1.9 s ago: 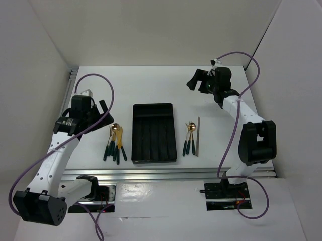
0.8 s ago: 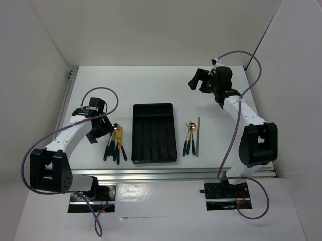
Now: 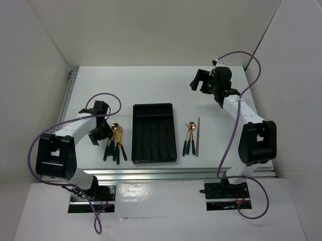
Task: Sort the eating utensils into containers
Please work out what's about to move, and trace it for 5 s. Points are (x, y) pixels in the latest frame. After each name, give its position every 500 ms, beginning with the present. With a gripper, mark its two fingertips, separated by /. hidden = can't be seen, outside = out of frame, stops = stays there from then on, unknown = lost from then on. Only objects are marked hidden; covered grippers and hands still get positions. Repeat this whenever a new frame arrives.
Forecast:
gold fork with green handle: (108, 144) (108, 144) (106, 144) (106, 140) (112, 120) (132, 124) (137, 133) (136, 139) (136, 141) stops
robot's left gripper: (98, 144)/(109, 139) (100, 144)/(109, 140) (104, 144)/(106, 143) (104, 141)/(104, 141) (116, 121)/(116, 121) (140, 124)/(140, 124) (139, 133)/(139, 133) (136, 137)/(136, 137) (136, 139)/(136, 139) (134, 138)/(139, 138) (130, 120)/(145, 120)

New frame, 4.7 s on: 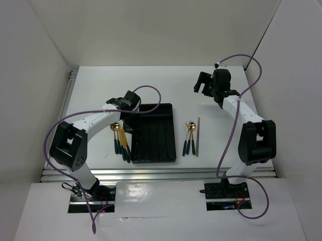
gold spoon with green handle: (115, 138) (115, 138) (115, 138) (114, 138) (112, 139) (110, 137) (114, 126) (139, 123) (140, 126) (143, 132) (145, 136)
robot's left gripper: (135, 134)/(140, 134) (117, 124)/(132, 120) (109, 141)/(118, 137) (108, 144)/(115, 141) (110, 144)/(113, 142) (111, 143)/(111, 143) (114, 130)/(115, 130) (139, 128)/(139, 128) (141, 131)/(141, 130) (144, 137)/(145, 137) (145, 143)/(145, 143)

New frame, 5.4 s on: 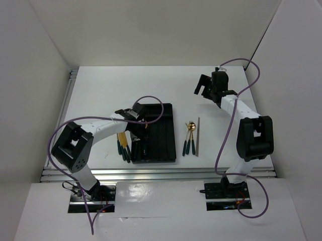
gold spoon with green handle: (118, 138) (118, 138) (118, 138) (118, 138) (118, 138) (118, 138) (117, 138) (115, 137) (115, 130) (126, 119) (142, 127)
robot's left gripper: (145, 143)/(145, 143) (145, 145)/(145, 145) (144, 146)/(144, 146) (141, 146)/(149, 145) (135, 126)/(147, 124) (113, 140)/(121, 137) (114, 147)/(119, 145) (117, 146)/(118, 146) (114, 134)/(116, 134) (130, 129)/(131, 128) (142, 138)/(143, 138)

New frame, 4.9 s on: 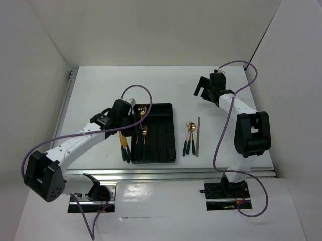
gold spoon with green handle: (141, 124) (145, 139) (145, 141) stops
gold knife with green handle: (122, 144) (122, 144) (122, 144) (122, 144) (122, 144) (122, 144) (122, 144) (122, 144) (121, 144) (121, 138) (127, 119)
robot's left gripper: (140, 134)/(142, 134) (144, 145)/(145, 145) (142, 148)/(143, 147) (143, 150)/(144, 150) (142, 148)/(148, 147) (134, 134)/(147, 131) (113, 146)/(120, 143) (118, 154)/(125, 151) (122, 152)/(123, 151) (119, 150)/(120, 150) (127, 128)/(129, 128)

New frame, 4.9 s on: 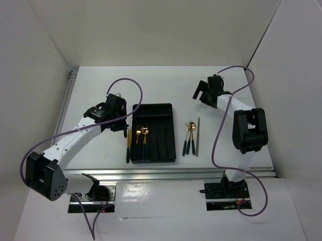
gold knife with green handle: (124, 118) (142, 123) (151, 133) (151, 141) stops
robot's left gripper: (125, 128)/(126, 128) (144, 133)/(145, 133) (150, 136)/(152, 136) (152, 149)/(154, 148) (152, 150)/(153, 149) (150, 147)/(159, 145) (135, 131)/(149, 128) (114, 149)/(125, 145) (118, 151)/(128, 147) (120, 151)/(128, 149) (126, 149)/(126, 149)
robot's right gripper: (195, 97)/(209, 103) (199, 95)/(209, 100) (202, 109)/(206, 112) (198, 112)/(206, 116) (198, 113)/(206, 117) stops

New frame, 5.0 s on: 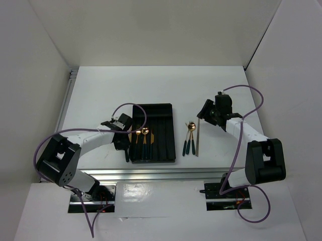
gold knife with green handle: (125, 145) (118, 141) (135, 130) (151, 131) (152, 136) (154, 141) (154, 142) (154, 142) (154, 142) (156, 142) (159, 142)
robot's left gripper: (126, 149)/(126, 149) (119, 145)/(119, 145) (135, 134)/(135, 134) (151, 136)/(151, 136) (152, 138)/(152, 138) (152, 144)/(152, 144) (150, 139)/(158, 138) (122, 125)/(132, 122) (118, 145)/(126, 142) (124, 148)/(132, 146) (127, 147)/(133, 146)

